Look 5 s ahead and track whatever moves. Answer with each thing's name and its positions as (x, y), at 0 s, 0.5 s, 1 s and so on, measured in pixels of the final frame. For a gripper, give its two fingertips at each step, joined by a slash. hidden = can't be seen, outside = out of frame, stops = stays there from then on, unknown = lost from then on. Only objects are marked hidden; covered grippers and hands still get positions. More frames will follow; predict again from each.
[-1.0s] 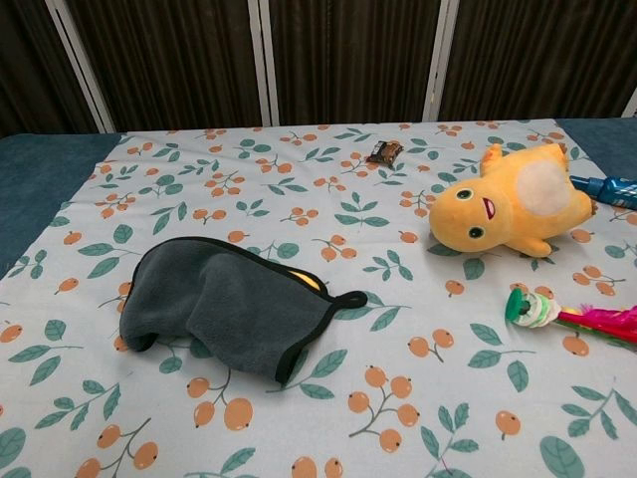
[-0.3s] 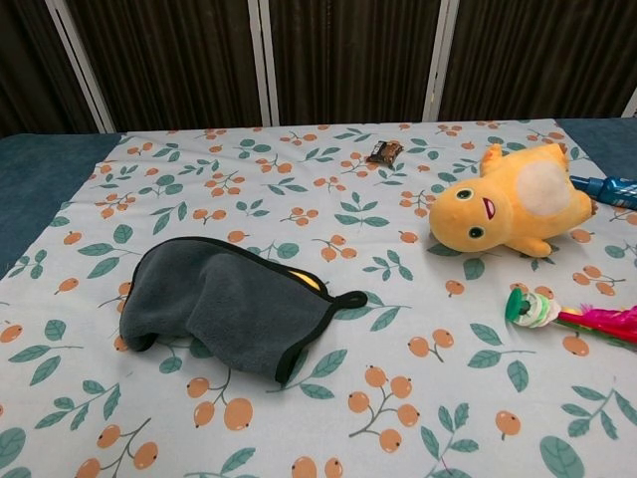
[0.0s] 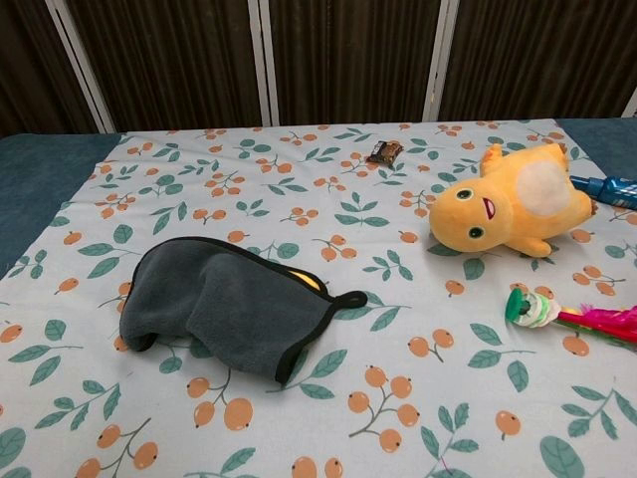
colorful feather shuttlecock: (582, 318) (582, 318) (582, 318) (582, 318) (582, 318) (582, 318) (582, 318) (582, 318) (581, 311) (580, 289) (590, 265)

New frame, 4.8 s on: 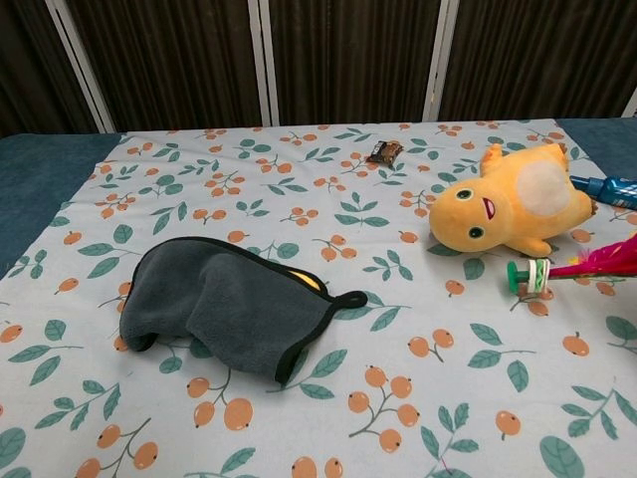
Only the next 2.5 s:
colorful feather shuttlecock: (584, 268) (598, 260) (605, 251) (609, 243) (612, 233) (609, 216)
black robot gripper: outside outside outside outside (605, 155)/(632, 167) (590, 106)/(625, 116)

